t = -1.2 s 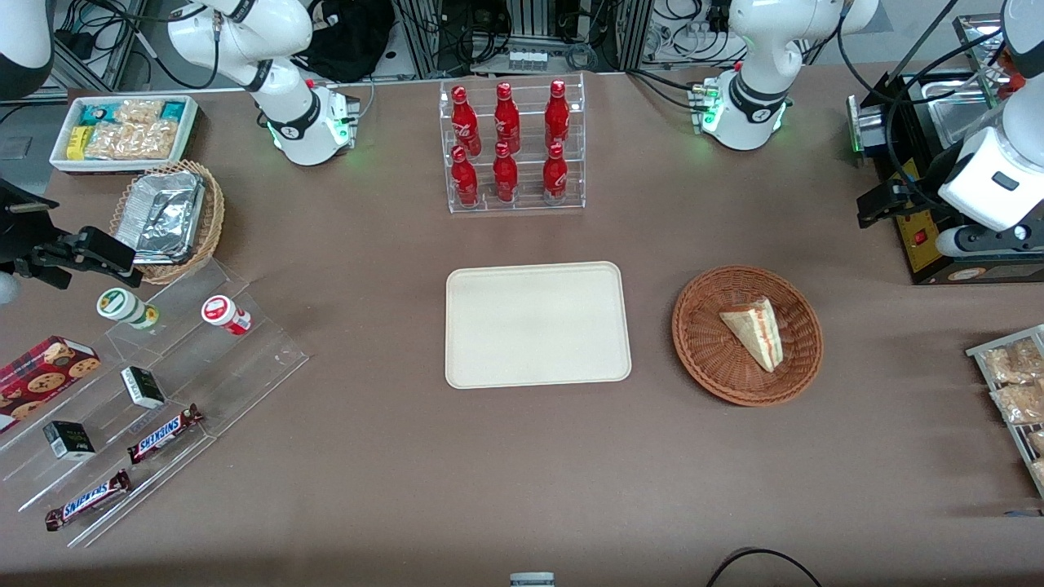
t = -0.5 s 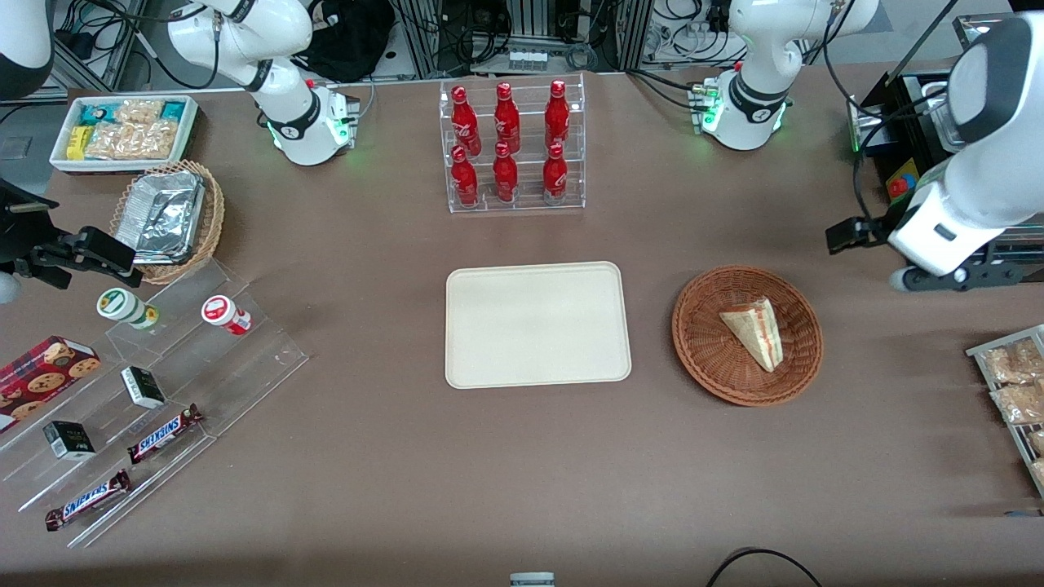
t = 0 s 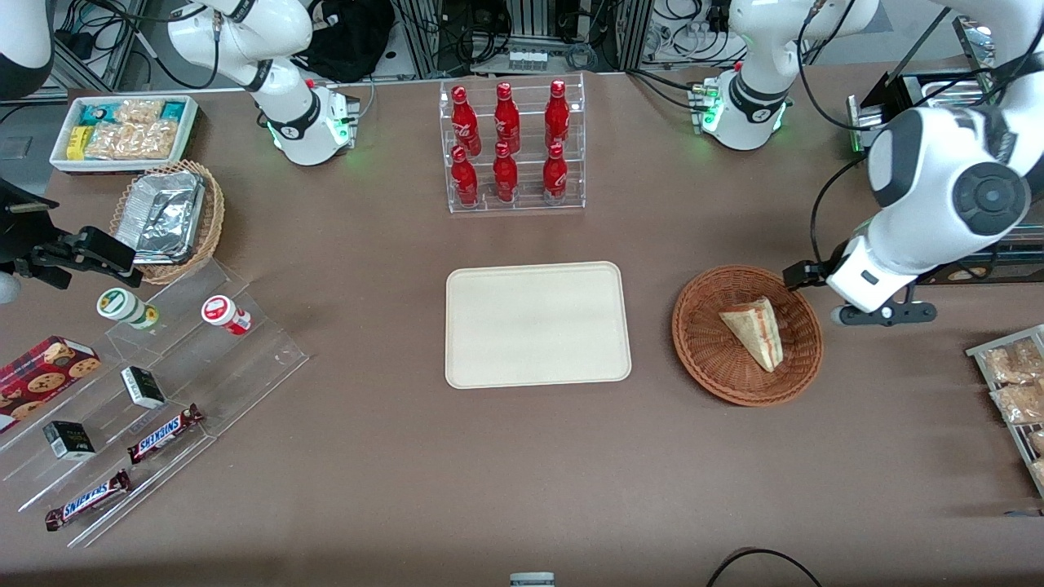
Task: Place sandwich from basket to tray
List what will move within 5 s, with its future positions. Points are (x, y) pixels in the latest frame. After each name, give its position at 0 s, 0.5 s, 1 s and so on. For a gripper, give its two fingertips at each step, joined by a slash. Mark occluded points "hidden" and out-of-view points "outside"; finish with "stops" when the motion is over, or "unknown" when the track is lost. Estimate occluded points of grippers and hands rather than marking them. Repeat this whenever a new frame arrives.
wrapped triangular sandwich: (755, 331) (755, 331) (755, 331) (755, 331) (755, 331) (756, 332) (749, 325) (707, 320) (634, 323) (574, 325) (540, 326)
gripper: (792, 286)/(846, 283) (762, 301)/(810, 293) (744, 310)/(786, 291) (744, 316)/(780, 291) (741, 324)/(776, 299) (748, 323)/(767, 308) (757, 309)/(764, 304) (711, 298)/(718, 296) (627, 300)/(634, 299) (567, 308)/(574, 306) (533, 305)/(540, 303)

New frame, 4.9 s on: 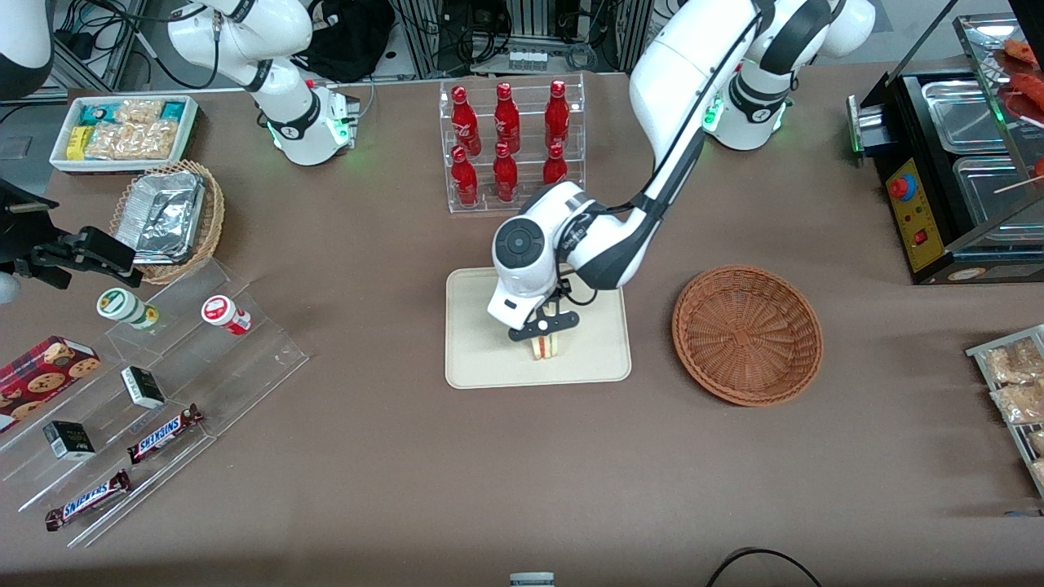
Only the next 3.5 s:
gripper: (537, 306)/(544, 304) (527, 311)/(545, 306) (531, 307)/(576, 293) (605, 319)/(652, 303) (688, 307)/(741, 297) (749, 269)/(805, 263) (826, 221)/(888, 220) unknown

